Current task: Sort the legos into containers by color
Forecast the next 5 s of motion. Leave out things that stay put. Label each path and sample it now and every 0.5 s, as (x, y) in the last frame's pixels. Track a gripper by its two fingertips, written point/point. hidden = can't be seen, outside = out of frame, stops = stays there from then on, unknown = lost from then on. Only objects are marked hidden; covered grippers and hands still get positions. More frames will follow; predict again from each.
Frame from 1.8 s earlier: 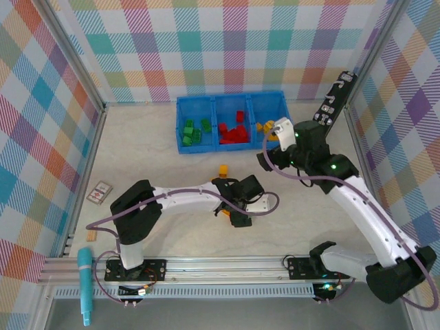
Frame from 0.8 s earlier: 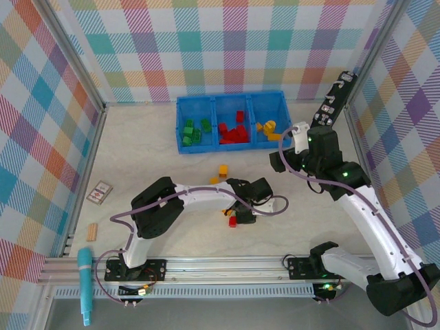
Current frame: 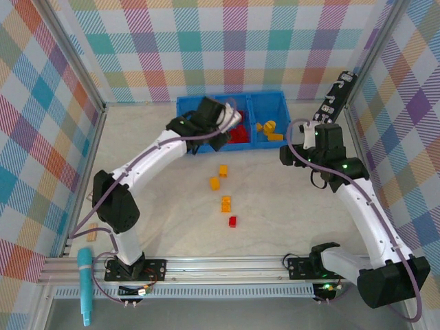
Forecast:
robot's left gripper: (221, 131)/(225, 136) (190, 99)/(197, 101) (193, 116)/(199, 117) (196, 117)/(202, 118) (194, 121)/(205, 123) (186, 83)/(202, 85) (175, 90)/(194, 93) (137, 128)/(166, 132) (134, 142)/(163, 148) stops
robot's right gripper: (284, 151)/(305, 149) (255, 190)/(273, 189) (242, 209)/(260, 206) (231, 216)/(249, 213) (221, 215)/(240, 212) (225, 221)/(239, 219) (230, 223)/(236, 222) (251, 164)/(257, 164) (242, 124)/(247, 123) (228, 114)/(233, 112) (226, 120)/(234, 117)

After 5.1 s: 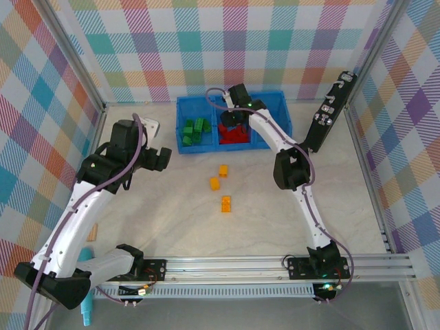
long yellow lego brick: (226, 204) (226, 204) (226, 204) (226, 204) (226, 204) hidden hidden hidden (267, 115) hidden (265, 113)
robot's left gripper: (135, 141)/(164, 151) (134, 137)/(164, 146) (133, 138)/(163, 148) (127, 140)/(158, 150) (127, 141)/(158, 151) (126, 141)/(157, 150) (130, 142)/(160, 153) (132, 142)/(162, 153) stops
robot's right gripper: (226, 121)/(235, 117) (219, 131)/(234, 129) (226, 180)/(242, 180) (217, 194)/(233, 195) (220, 207)/(232, 206) (233, 200)/(240, 199) (263, 132)/(270, 131) (264, 114)/(271, 114) (262, 112)/(273, 111) (252, 106)/(266, 104) (232, 139)/(247, 139)

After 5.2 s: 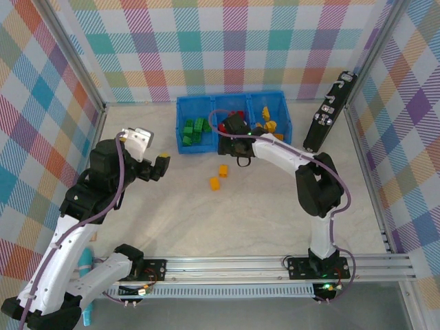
small yellow lego brick: (223, 171) (223, 171) (223, 171) (226, 172) hidden hidden (267, 123) (268, 123) (266, 122) stops
robot's left gripper: (135, 142)/(164, 154) (135, 142)/(164, 154) (136, 142)/(165, 154) (136, 142)/(165, 154) (135, 142)/(165, 154) (128, 142)/(159, 153) (128, 141)/(159, 153) (131, 141)/(161, 153) (132, 141)/(162, 153) (127, 142)/(158, 154) (125, 144)/(157, 157)
robot's right gripper: (224, 148)/(240, 149) (221, 159)/(236, 162) (217, 168)/(233, 170) (222, 171)/(229, 171) (257, 151)/(265, 150) (260, 115)/(267, 114) (267, 112)/(274, 112) (265, 115)/(276, 114) (258, 114)/(273, 112) (214, 157)/(231, 153) (206, 180)/(223, 176)

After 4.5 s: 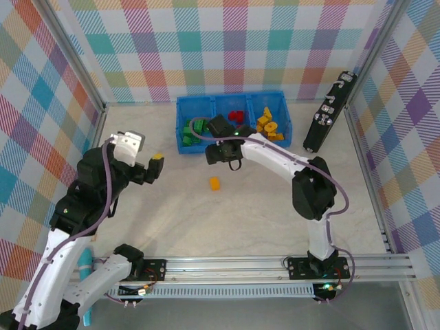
small yellow lego brick: (214, 183) (215, 184) (216, 185) hidden hidden hidden hidden hidden hidden (272, 120) (272, 120)
robot's left gripper: (127, 142)/(158, 154) (125, 144)/(157, 157) (125, 144)/(157, 157) (130, 143)/(160, 155) (139, 141)/(168, 154) (145, 137)/(173, 151) (151, 137)/(178, 147) (144, 142)/(171, 146) (124, 154)/(150, 152) (136, 165)/(158, 162) (141, 163)/(163, 161)
robot's right gripper: (214, 157)/(230, 153) (206, 180)/(223, 177) (213, 188)/(221, 186) (231, 191)/(238, 189) (267, 166)/(274, 165) (271, 134)/(278, 133) (270, 119)/(276, 118) (266, 118)/(276, 117) (261, 120)/(279, 118) (264, 129)/(288, 126) (271, 164)/(293, 158)

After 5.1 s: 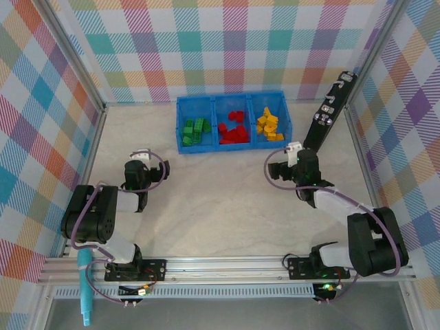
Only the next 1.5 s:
robot's right gripper: (273, 163)/(296, 158) (285, 163)/(307, 160) (289, 160)/(310, 159) (289, 160)/(310, 159)

